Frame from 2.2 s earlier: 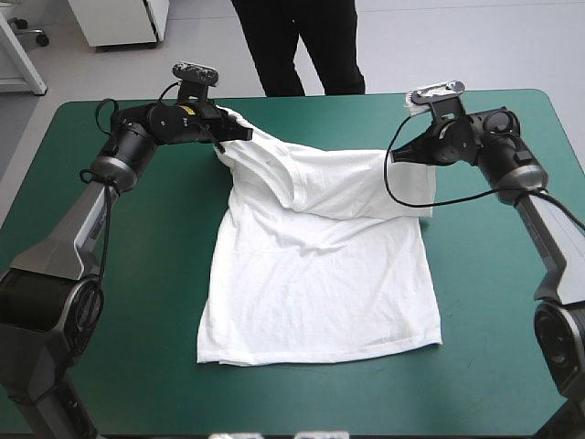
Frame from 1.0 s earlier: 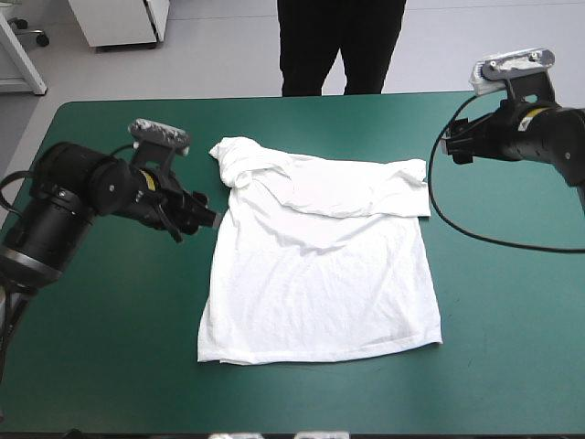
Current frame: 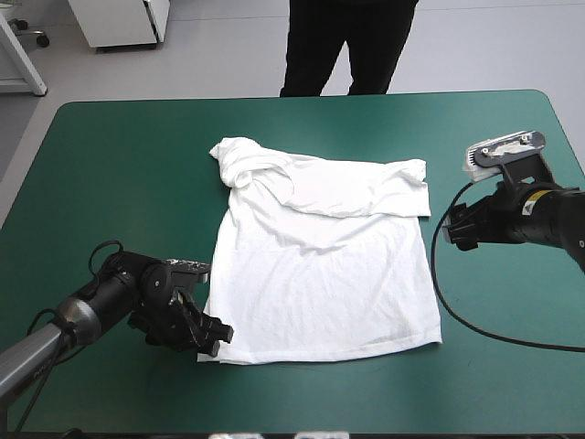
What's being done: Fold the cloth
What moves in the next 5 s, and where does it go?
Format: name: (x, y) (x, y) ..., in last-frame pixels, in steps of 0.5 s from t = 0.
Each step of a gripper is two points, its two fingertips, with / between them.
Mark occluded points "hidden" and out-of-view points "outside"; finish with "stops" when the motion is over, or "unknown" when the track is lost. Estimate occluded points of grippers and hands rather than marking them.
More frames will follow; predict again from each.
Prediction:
white T-shirt: (318, 257) (318, 257) (318, 257) (318, 257) (318, 252) (320, 210) (331, 163) (322, 140) (309, 143) (329, 122) (337, 85)
left gripper: (175, 339)/(212, 355) (190, 353)/(211, 362) (205, 356)/(209, 358) (206, 355)/(210, 357) (210, 339)/(214, 342) (224, 221)/(228, 224) (178, 81)/(182, 86) (133, 5)/(136, 10) outside outside outside
right gripper: (457, 210)/(463, 247) (439, 256)/(451, 291) (424, 316)/(435, 347) (416, 317)/(426, 343) (422, 315)/(424, 320) (421, 218)/(423, 222) (478, 85)/(480, 91) (543, 0)/(546, 5) outside outside outside

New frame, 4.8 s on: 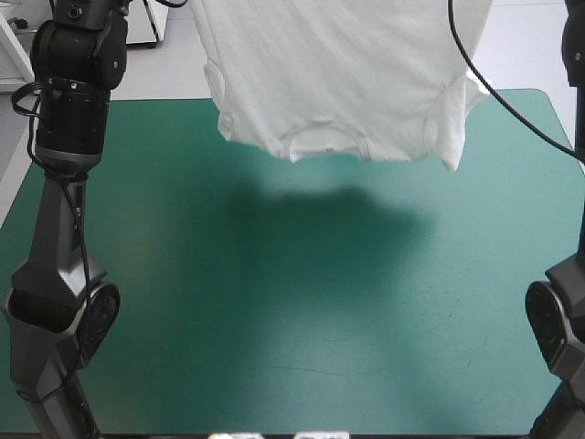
white T-shirt: (340, 73) (333, 105) (326, 137) (318, 187) (314, 236) (315, 257) stops
left gripper: outside outside (211, 145)/(215, 148) (211, 254)/(215, 258) (189, 341)/(193, 345) (178, 372)/(182, 376) (171, 328)/(188, 350) (186, 225)/(197, 248) (186, 208)/(210, 222) (190, 219)/(216, 228) (201, 224)/(209, 227)
right gripper: outside outside (422, 155)/(424, 160) (435, 237)/(437, 242) (446, 342)/(449, 347) (456, 374)/(459, 380) (447, 323)/(454, 346) (441, 207)/(445, 237) (432, 185)/(437, 214) (424, 184)/(430, 213) (410, 195)/(415, 220)

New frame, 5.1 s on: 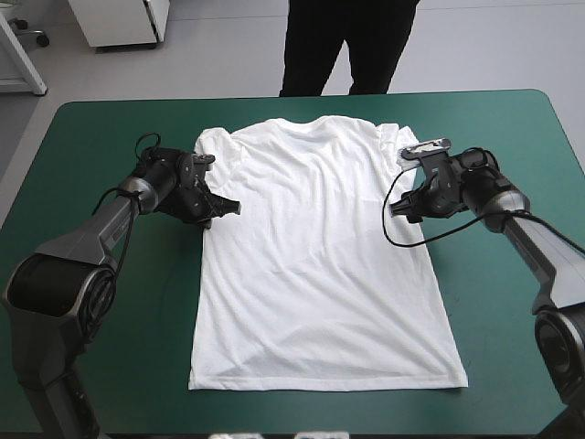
white T-shirt: (318, 260) (318, 260) (318, 260) (318, 254) (319, 223) (316, 179) (313, 135) (313, 111) (323, 159) (319, 191) (321, 233)
left gripper: (203, 224)/(208, 227) (203, 224)/(208, 227) (203, 224)/(208, 226) (199, 210)/(203, 213) (188, 162)/(192, 166) (185, 110)/(188, 114) (181, 59)/(185, 63) (184, 43)/(188, 47) (210, 153)/(214, 157) (207, 225)/(211, 229) (199, 283)/(202, 286)
right gripper: (408, 197)/(413, 221) (405, 208)/(409, 221) (402, 216)/(404, 221) (401, 198)/(403, 202) (409, 135)/(411, 139) (417, 98)/(418, 102) (424, 61)/(426, 65) (427, 53)/(429, 57) (416, 146)/(419, 150) (419, 223)/(421, 228) (433, 284)/(436, 288)

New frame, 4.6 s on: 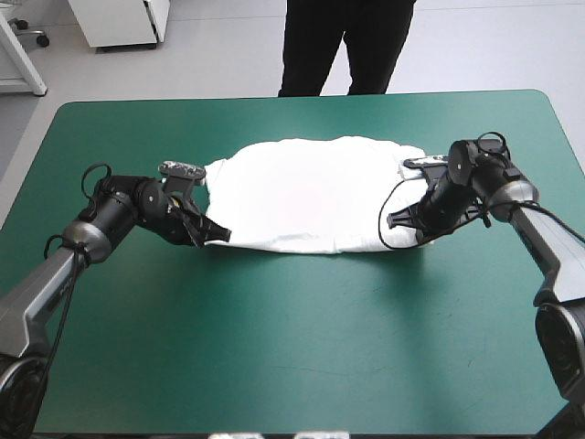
white T-shirt: (318, 196) (322, 242) (324, 261) (324, 262) stops
left gripper: (206, 237)/(209, 241) (197, 293)/(201, 297) (191, 285)/(196, 297) (184, 227)/(191, 254) (182, 202)/(185, 228) (192, 210)/(195, 227) (201, 222)/(205, 229) (229, 210)/(228, 222) (262, 194)/(255, 216) (261, 173)/(250, 204) (257, 174)/(246, 207)
right gripper: (420, 237)/(422, 241) (436, 294)/(439, 299) (441, 282)/(446, 295) (441, 218)/(448, 245) (449, 180)/(457, 213) (448, 175)/(456, 209) (445, 176)/(454, 209) (443, 191)/(451, 222) (440, 210)/(449, 238) (438, 237)/(445, 262) (445, 242)/(449, 260)

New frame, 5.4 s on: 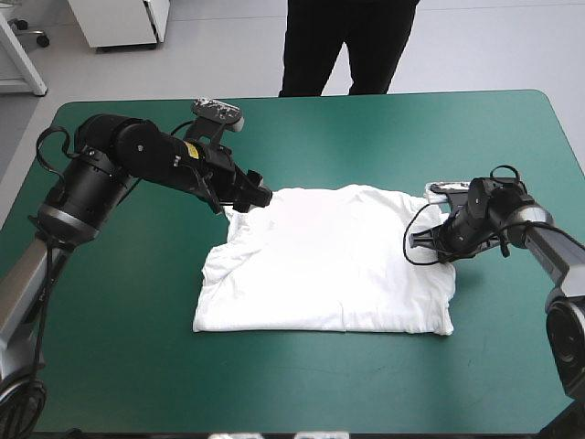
left gripper: (256, 177)/(244, 209) (238, 176)/(227, 211) (234, 176)/(224, 211) (225, 173)/(215, 209) (194, 213)/(188, 249) (186, 268)/(186, 300) (191, 300)/(197, 321) (196, 310)/(209, 319) (203, 314)/(210, 319) stops
right gripper: (440, 254)/(442, 260) (441, 235)/(443, 239) (391, 238)/(394, 243) (384, 230)/(385, 249) (431, 206)/(438, 236) (463, 246)/(471, 282) (464, 289)/(471, 324) (451, 307)/(457, 340) (434, 306)/(440, 330) (430, 305)/(435, 322) (434, 305)/(437, 314)

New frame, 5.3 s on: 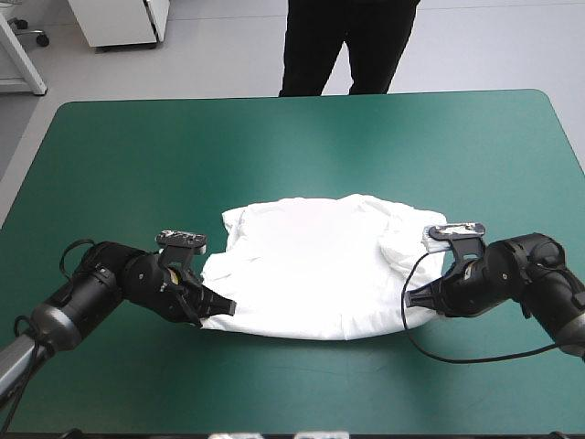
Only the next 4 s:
white T-shirt: (325, 268) (326, 246) (332, 229) stops
left gripper: (202, 312)/(206, 316) (200, 252)/(204, 255) (217, 209)/(221, 213) (230, 203)/(234, 209) (235, 199)/(239, 210) (232, 184)/(234, 206) (278, 207)/(281, 220) (324, 230)/(328, 233) (328, 233)/(333, 236)
right gripper: (436, 305)/(439, 309) (445, 263)/(447, 267) (431, 206)/(433, 210) (422, 192)/(425, 203) (428, 185)/(431, 204) (467, 167)/(471, 195) (454, 187)/(456, 211) (441, 208)/(441, 228) (418, 215)/(415, 225)

